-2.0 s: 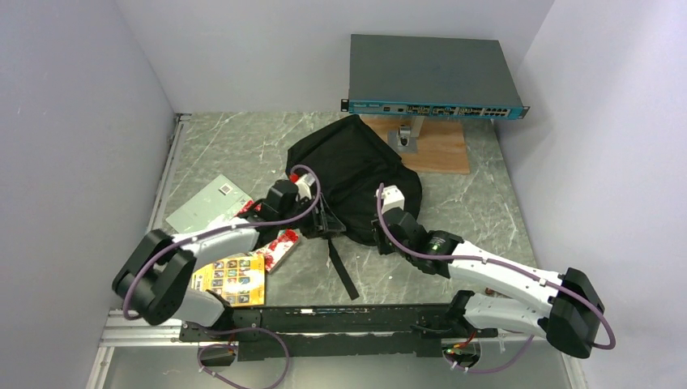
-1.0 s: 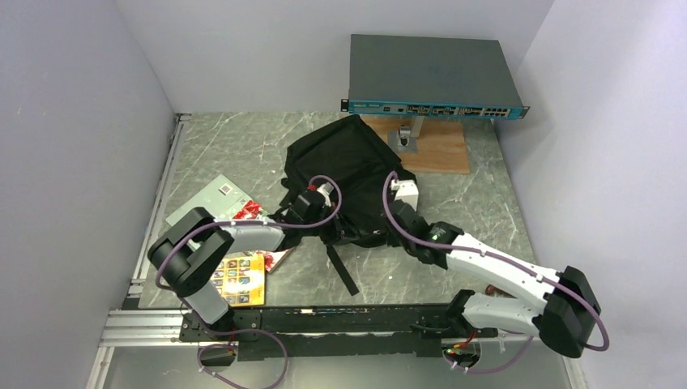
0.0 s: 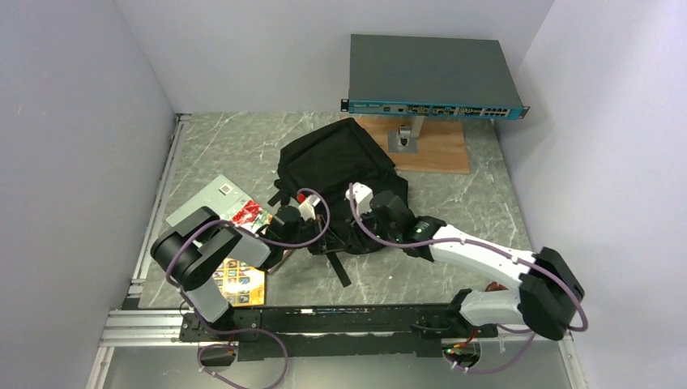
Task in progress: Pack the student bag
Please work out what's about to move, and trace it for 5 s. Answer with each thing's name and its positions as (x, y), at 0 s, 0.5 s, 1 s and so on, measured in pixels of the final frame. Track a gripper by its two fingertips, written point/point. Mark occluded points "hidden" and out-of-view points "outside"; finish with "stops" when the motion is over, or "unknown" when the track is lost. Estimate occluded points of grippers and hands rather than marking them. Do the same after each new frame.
black backpack: (342, 186) (342, 186) (342, 186) (342, 186) (342, 186) (342, 188) (347, 194) (348, 199) (347, 206) (347, 212) (347, 212)
robot's left gripper: (347, 246)/(347, 246) (347, 247)/(347, 247) (346, 248)/(346, 248) (344, 249)/(344, 249) (345, 243)/(345, 243) (339, 248)/(339, 248) (341, 245)/(353, 256) (369, 226)/(385, 240) (373, 249)/(373, 249) (376, 256)/(377, 257) (349, 240)/(364, 252)
robot's right gripper: (350, 240)/(356, 234) (347, 245)/(353, 233) (344, 245)/(351, 231) (343, 241)/(343, 241) (372, 207)/(372, 207) (416, 191)/(416, 191) (412, 179)/(412, 179) (404, 197)/(404, 197) (410, 199)/(410, 199) (412, 189)/(412, 189) (390, 195)/(408, 191)

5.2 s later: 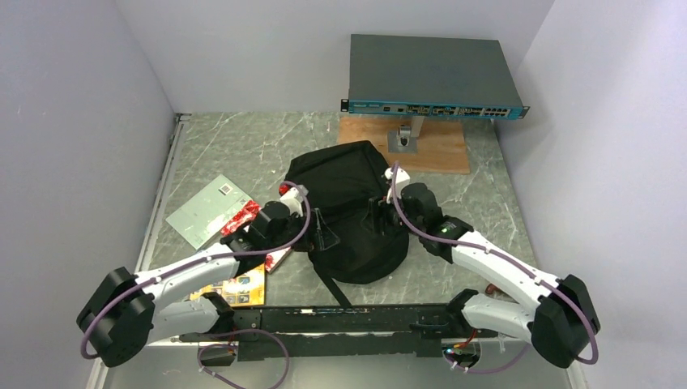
black backpack: (348, 212) (372, 209) (375, 211) (370, 213) stops
robot's left gripper: (319, 239)/(339, 239) (334, 234)/(341, 232) (332, 223)/(335, 223) (320, 227)/(335, 229) (302, 224)/(324, 226) (322, 209)/(343, 211) (354, 194)/(363, 194) (350, 214)/(356, 215) stops
robot's right gripper: (363, 222)/(379, 216) (365, 261)/(381, 257) (348, 268)/(364, 260) (347, 257)/(367, 246) (349, 249)/(372, 237) (384, 196)/(403, 199) (382, 191)/(386, 192) (380, 213)/(380, 213) (383, 198)/(390, 198) (383, 202)/(391, 201) (370, 201)/(370, 201)

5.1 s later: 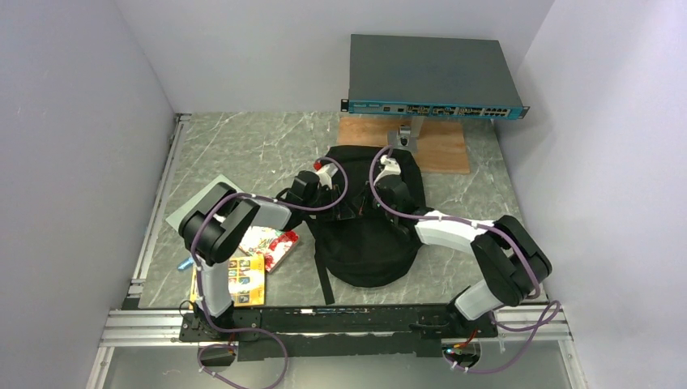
robot's left gripper: (353, 216)/(355, 216) (343, 219)/(355, 218) (249, 221)/(271, 203) (181, 277)/(183, 246) (183, 277)/(180, 249) (184, 277)/(182, 258) (182, 268)/(181, 261) (200, 213)/(200, 213) (173, 239)/(187, 209) (147, 239)/(175, 221) (154, 252)/(180, 237)
robot's right gripper: (353, 200)/(353, 200) (356, 196)/(369, 197) (361, 210)/(376, 207) (355, 216)/(368, 212) (357, 215)/(369, 211) (358, 216)/(371, 211) (361, 217)/(374, 212) (360, 222)/(373, 217) (353, 230)/(364, 223) (349, 234)/(360, 227) (345, 245)/(353, 232)

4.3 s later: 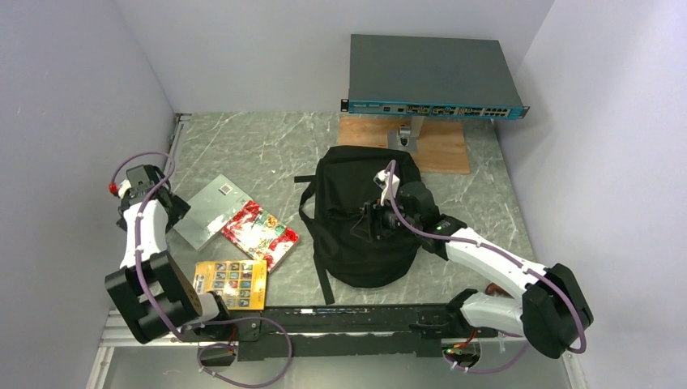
small blue stick: hidden hidden hidden hidden (175, 242) (239, 204) (285, 201) (324, 208) (362, 215) (375, 209) (380, 206)
robot's left gripper: (155, 243)/(178, 218) (146, 245)/(173, 229) (156, 258)/(180, 244) (166, 254)/(175, 249) (170, 248)/(176, 245) (222, 194)/(228, 192) (332, 212)/(337, 210) (358, 214)/(363, 211) (365, 219)/(370, 216) (350, 215)/(367, 209) (322, 199)/(343, 194)
robot's right gripper: (351, 231)/(363, 224) (349, 234)/(358, 224) (345, 254)/(351, 239) (345, 257)/(352, 242) (345, 253)/(354, 239) (351, 245)/(363, 234) (355, 235)/(366, 231) (358, 233)/(366, 231) (364, 233)/(367, 232) (369, 225)/(370, 225) (377, 213)/(378, 214)

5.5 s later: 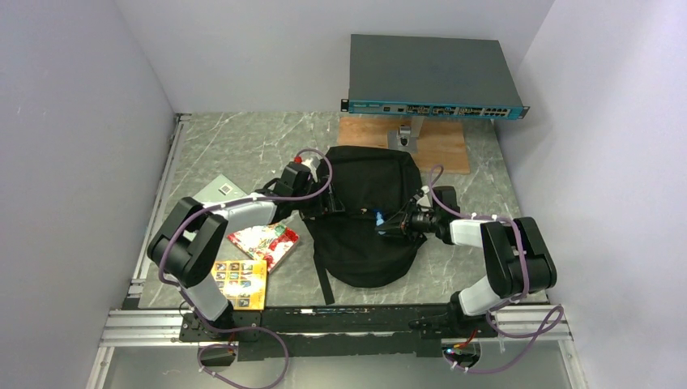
small blue stick: (380, 221) (377, 215) (380, 208) (381, 206) (380, 203) (380, 204) (380, 204) hidden hidden hidden hidden
robot's left gripper: (326, 212)/(344, 209) (326, 214)/(344, 210) (330, 215)/(347, 213) (331, 219)/(348, 217) (333, 221)/(349, 218) (333, 221)/(350, 219) (334, 221)/(350, 219) (335, 222)/(351, 220) (335, 222)/(351, 220) (338, 224)/(353, 223) (340, 226)/(354, 224)
robot's right gripper: (377, 230)/(378, 231) (374, 220)/(375, 222) (373, 201)/(381, 208) (388, 209)/(390, 210) (381, 208)/(381, 208) (387, 205)/(387, 205) (381, 211)/(381, 211) (377, 204)/(377, 204) (375, 200)/(380, 200) (348, 200)/(355, 195) (355, 208)/(364, 202)

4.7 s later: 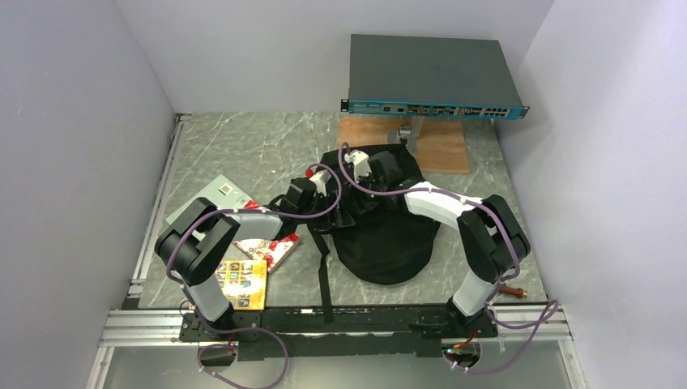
robot's left gripper: (339, 225)/(354, 223) (340, 226)/(354, 224) (339, 227)/(353, 225) (336, 226)/(354, 223) (340, 215)/(349, 214) (342, 213)/(346, 212) (326, 214)/(343, 213) (334, 251)/(350, 250) (335, 245)/(337, 245) (323, 230)/(323, 230) (321, 227)/(325, 227)
robot's right gripper: (349, 207)/(356, 202) (358, 211)/(367, 204) (365, 208)/(371, 204) (374, 199)/(374, 199) (377, 194)/(377, 194) (419, 193)/(419, 193) (402, 192)/(419, 197) (374, 270)/(387, 270) (343, 266)/(357, 261) (344, 260)/(357, 248) (332, 283)/(334, 280)

